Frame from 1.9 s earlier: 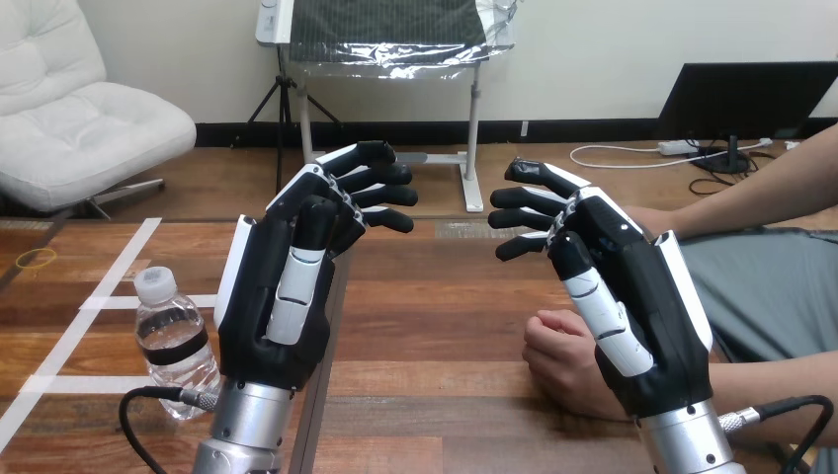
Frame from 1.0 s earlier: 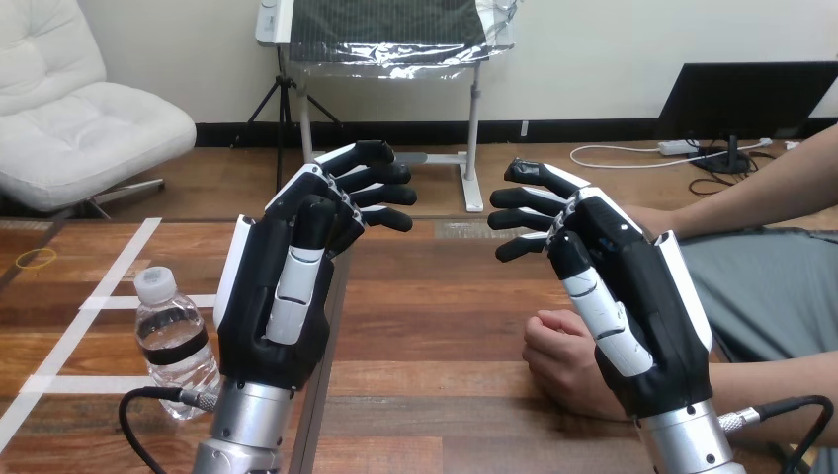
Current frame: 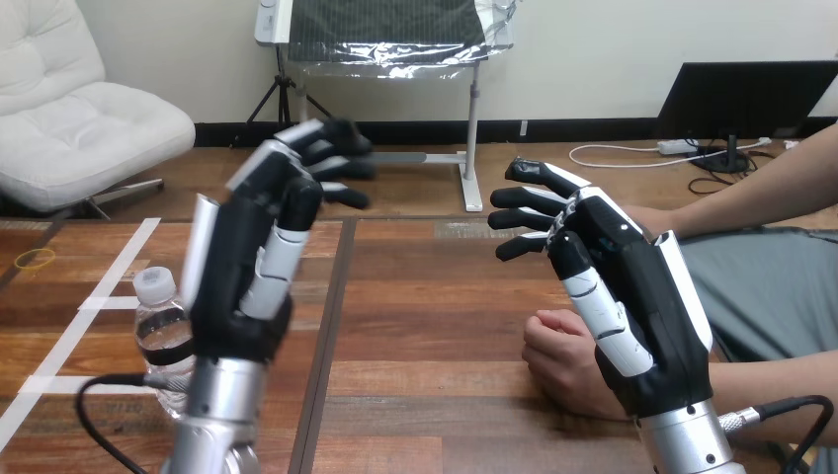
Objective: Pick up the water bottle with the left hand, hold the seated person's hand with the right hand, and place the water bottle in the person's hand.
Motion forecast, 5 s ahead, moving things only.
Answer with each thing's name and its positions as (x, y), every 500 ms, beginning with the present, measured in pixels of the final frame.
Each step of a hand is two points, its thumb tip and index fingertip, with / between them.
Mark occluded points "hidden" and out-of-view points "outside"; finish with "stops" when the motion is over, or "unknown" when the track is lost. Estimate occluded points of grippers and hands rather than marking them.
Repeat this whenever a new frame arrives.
left robot hand: (309, 183)/(356, 135) (342, 197)/(317, 98) (365, 212)/(295, 77) (378, 220)/(283, 62) (380, 218)/(254, 38) (356, 205)/(204, 24) (305, 180)/(142, 28) (271, 169)/(100, 35) (261, 172)/(89, 46) (258, 189)/(99, 80) (262, 213)/(117, 123)

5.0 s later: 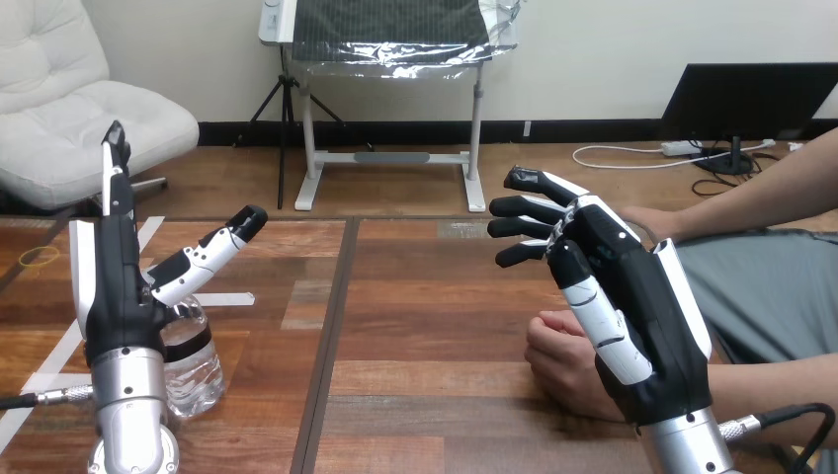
left robot hand: (262, 213)/(117, 123) (255, 219)/(110, 135) (250, 224)/(104, 146) (244, 228)/(99, 155) (238, 230)/(94, 161) (238, 229)/(93, 157) (245, 234)/(103, 160) (252, 255)/(117, 179) (258, 269)/(129, 196) (257, 282)/(130, 212) (255, 292)/(127, 223)

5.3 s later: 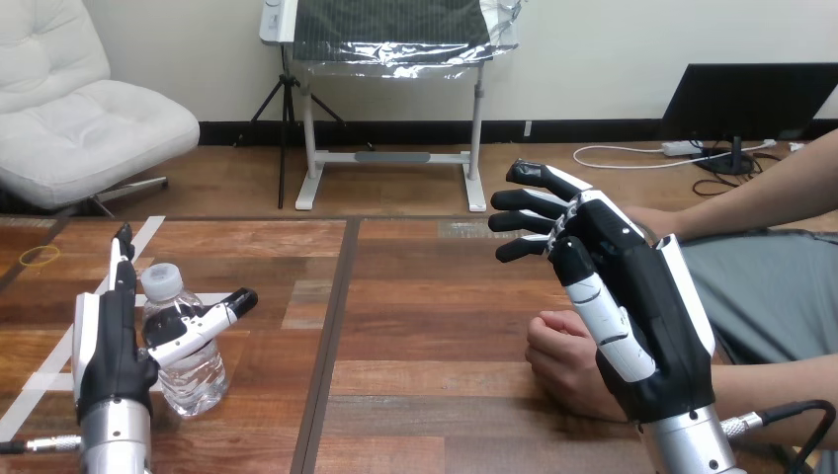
left robot hand: (254, 296)/(126, 225) (251, 295)/(121, 226) (250, 296)/(119, 229) (252, 289)/(122, 225) (255, 278)/(127, 216) (258, 278)/(133, 222) (262, 278)/(139, 225) (268, 279)/(146, 224) (269, 281)/(147, 226) (270, 288)/(151, 230) (268, 299)/(174, 245)

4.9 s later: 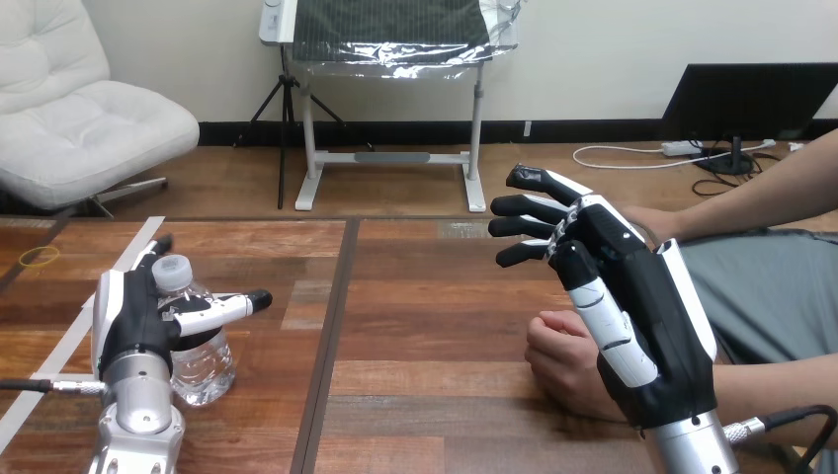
clear water bottle: (192, 333) (189, 333) (186, 338) (187, 339) (190, 339) (194, 314) (207, 267) (227, 225) (237, 224) (240, 238) (243, 239)
left robot hand: (270, 299)/(169, 241) (261, 300)/(194, 259) (254, 295)/(208, 276) (255, 292)/(211, 276) (258, 289)/(212, 275) (266, 266)/(220, 248) (285, 224)/(239, 200) (312, 182)/(265, 152) (322, 184)/(276, 151) (324, 197)/(278, 166) (328, 198)/(281, 166)
right robot hand: (564, 245)/(509, 177) (564, 245)/(509, 177) (564, 244)/(509, 177) (564, 244)/(509, 177) (564, 245)/(511, 178) (558, 242)/(518, 184) (571, 229)/(549, 161) (606, 212)/(601, 121) (641, 218)/(649, 106) (661, 250)/(669, 139) (662, 300)/(663, 200)

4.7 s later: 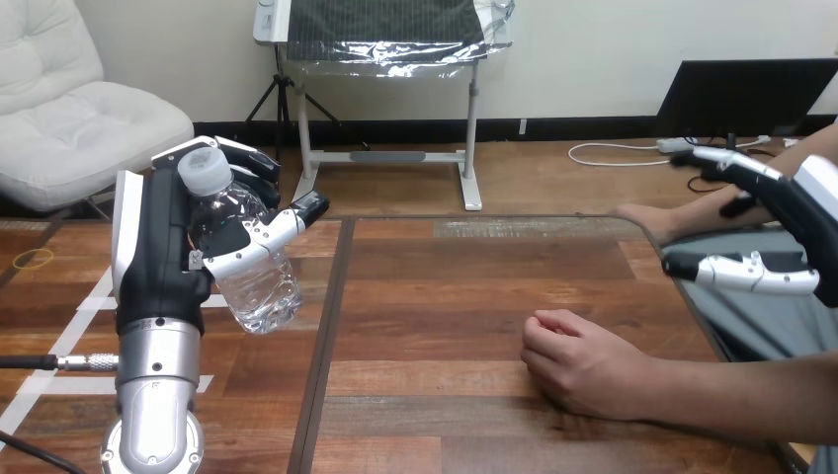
right robot hand: (664, 263)/(670, 160) (660, 325)/(659, 227) (660, 354)/(653, 250) (672, 391)/(649, 282) (688, 411)/(656, 302) (691, 420)/(658, 312) (692, 428)/(658, 319) (690, 432)/(657, 330) (687, 436)/(654, 343) (683, 439)/(652, 352) (675, 442)/(650, 352)

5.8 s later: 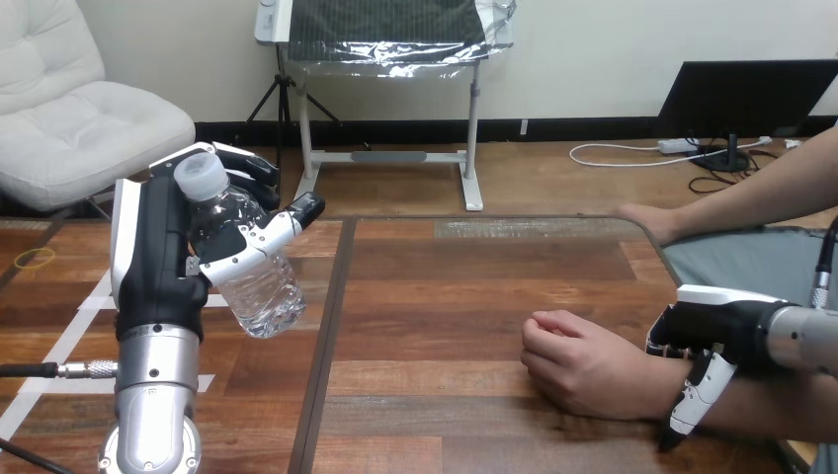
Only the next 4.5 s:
clear water bottle: (241, 246) (241, 246) (241, 246) (241, 246) (241, 246) (243, 248) (245, 250) (253, 254) (270, 245) (291, 224)
left robot hand: (321, 200)/(278, 174) (319, 200)/(276, 174) (319, 200)/(276, 174) (319, 200)/(276, 174) (321, 200)/(278, 174) (321, 202)/(278, 175) (322, 203)/(279, 177) (327, 206)/(285, 183) (341, 199)/(301, 175) (363, 181)/(324, 156)
right robot hand: (663, 447)/(648, 351) (661, 450)/(647, 351) (663, 453)/(648, 351) (657, 449)/(643, 347) (651, 441)/(639, 340) (649, 431)/(639, 332) (647, 420)/(639, 324) (639, 402)/(636, 305) (627, 393)/(625, 293) (616, 386)/(616, 286)
human hand on the left: (534, 313)/(526, 327) (536, 313)/(528, 327) (538, 312)/(529, 326) (533, 312)/(522, 327) (526, 313)/(516, 329) (522, 308)/(509, 326) (517, 302)/(503, 324) (510, 281)/(481, 309) (498, 267)/(452, 309) (490, 256)/(436, 312)

